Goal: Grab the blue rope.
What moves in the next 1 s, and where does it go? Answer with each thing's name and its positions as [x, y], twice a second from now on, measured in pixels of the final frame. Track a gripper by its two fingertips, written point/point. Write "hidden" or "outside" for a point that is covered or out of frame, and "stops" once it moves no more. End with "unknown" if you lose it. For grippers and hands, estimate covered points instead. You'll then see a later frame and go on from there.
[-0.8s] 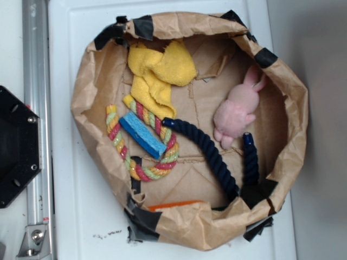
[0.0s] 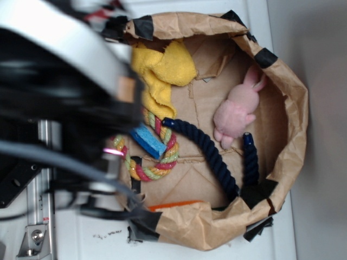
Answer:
black robot gripper: [118, 97]/[103, 165] [201, 116]/[171, 180] [223, 130]/[198, 191]

